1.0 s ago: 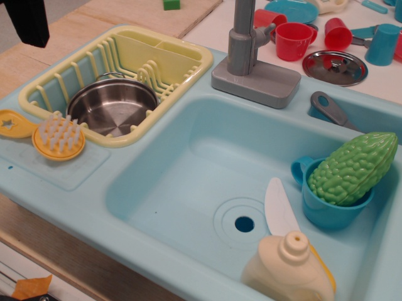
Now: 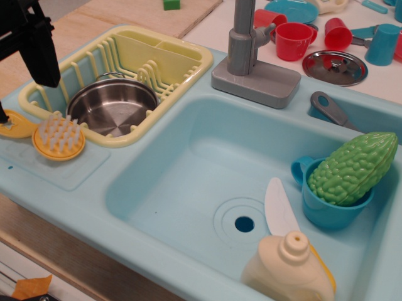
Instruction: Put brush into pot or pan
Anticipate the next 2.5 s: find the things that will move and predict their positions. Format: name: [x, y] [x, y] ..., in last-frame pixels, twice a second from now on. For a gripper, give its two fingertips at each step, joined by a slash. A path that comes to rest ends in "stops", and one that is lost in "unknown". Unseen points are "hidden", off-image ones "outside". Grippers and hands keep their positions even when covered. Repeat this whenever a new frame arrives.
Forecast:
yellow scrub brush: [44, 134] [44, 134] [44, 135] [54, 129] [75, 103] [97, 78]
black robot gripper: [3, 120]/[51, 85] [7, 140]/[53, 106] [19, 149]/[59, 121] [35, 139]/[55, 120] [57, 111]/[78, 95] [79, 83]/[100, 70]

